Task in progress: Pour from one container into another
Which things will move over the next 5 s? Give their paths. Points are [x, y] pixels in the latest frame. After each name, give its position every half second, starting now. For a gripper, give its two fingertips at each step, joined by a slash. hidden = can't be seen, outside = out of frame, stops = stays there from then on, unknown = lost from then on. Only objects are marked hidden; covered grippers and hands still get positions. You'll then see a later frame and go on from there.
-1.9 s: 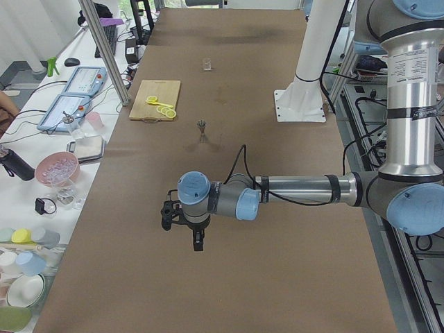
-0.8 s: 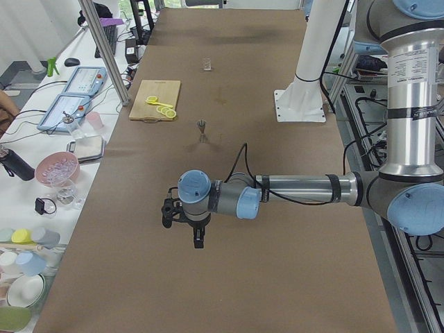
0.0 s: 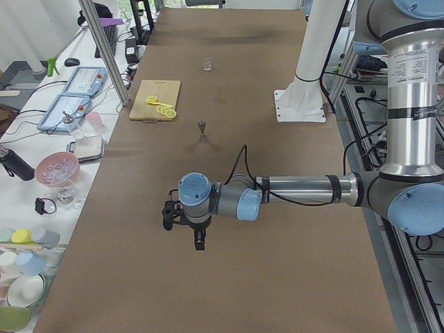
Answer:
robot's right gripper: [224, 6]/[224, 0] [223, 6]/[223, 1] [222, 8]/[221, 3] [222, 12]/[218, 8] [225, 21]/[218, 18] [228, 28]/[218, 25] [228, 31]/[217, 29] [229, 36]/[217, 35] [225, 41]/[212, 41] [220, 45]/[208, 46] [218, 48]/[205, 49]

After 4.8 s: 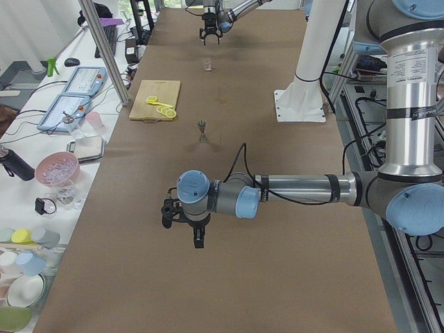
robot's left gripper: [200, 242]/[201, 218] [200, 242]/[201, 217] [199, 242]/[200, 217] [198, 240]/[198, 216] [196, 223]/[196, 201] [191, 189]/[189, 169] [191, 144]/[189, 127] [200, 122]/[196, 107] [212, 111]/[208, 97] [222, 114]/[219, 101] [212, 114]/[210, 103]
robot's right gripper: [219, 47]/[206, 48] [217, 50]/[204, 51] [215, 52]/[203, 53] [214, 54]/[201, 55] [212, 56]/[200, 56] [212, 55]/[199, 55] [212, 56]/[199, 57] [214, 61]/[201, 61] [215, 66]/[203, 66] stops

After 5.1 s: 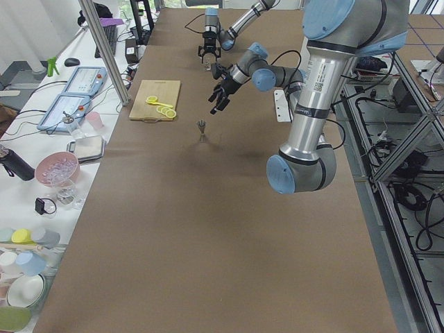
robot's left gripper: [211, 114]/[210, 103] [216, 120]/[212, 108] [220, 120]/[215, 108] [220, 126]/[216, 112] [221, 130]/[217, 117] [218, 136]/[215, 123] [214, 141]/[211, 128] [211, 138]/[207, 126] [206, 139]/[202, 127] [203, 139]/[199, 128] [201, 138]/[198, 128]

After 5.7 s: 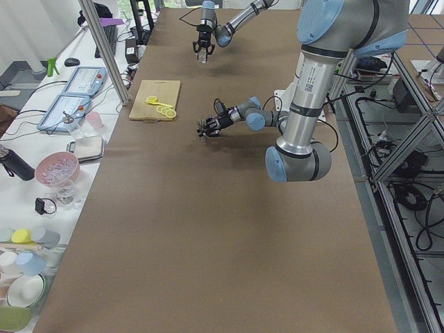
small clear glass measuring cup: [202, 56] [200, 53] [199, 51] [199, 49] [200, 48] [203, 47] [207, 47] [210, 47] [211, 49] stops
steel jigger: [202, 131] [197, 124] [193, 116] [198, 104] [203, 92] [208, 84] [212, 80] [217, 76] [223, 75] [226, 74] [227, 74]
robot's left gripper: [199, 137]/[197, 132] [194, 130]/[193, 128] [188, 122]/[188, 119] [195, 107]/[196, 105] [200, 94]/[202, 92] [203, 86]/[205, 85] [208, 82]/[210, 80] [214, 77]/[217, 76] [222, 76]/[225, 75] stops
robot's right gripper: [206, 63]/[199, 62] [205, 61]/[198, 60] [203, 57]/[195, 56] [201, 55]/[194, 53] [201, 55]/[194, 52] [206, 56]/[199, 53] [211, 54]/[203, 52] [215, 55]/[207, 53] [215, 57]/[207, 55] stops

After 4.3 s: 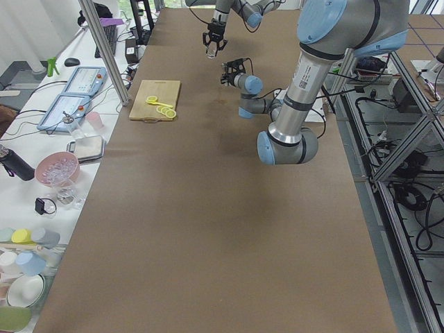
small clear glass measuring cup: [212, 51] [213, 52] [215, 51] [218, 49] [221, 48] [224, 49] [226, 50] [228, 50] [226, 50] [223, 50] [221, 49]
robot's right gripper: [215, 58]/[207, 55] [216, 60]/[208, 57] [216, 58]/[209, 55] [221, 55]/[213, 53] [225, 55]/[217, 53] [226, 56]/[218, 54] [229, 57]/[221, 55] [232, 58]/[224, 57] [231, 57]/[223, 56] [227, 57]/[219, 56] [224, 54]/[216, 53]

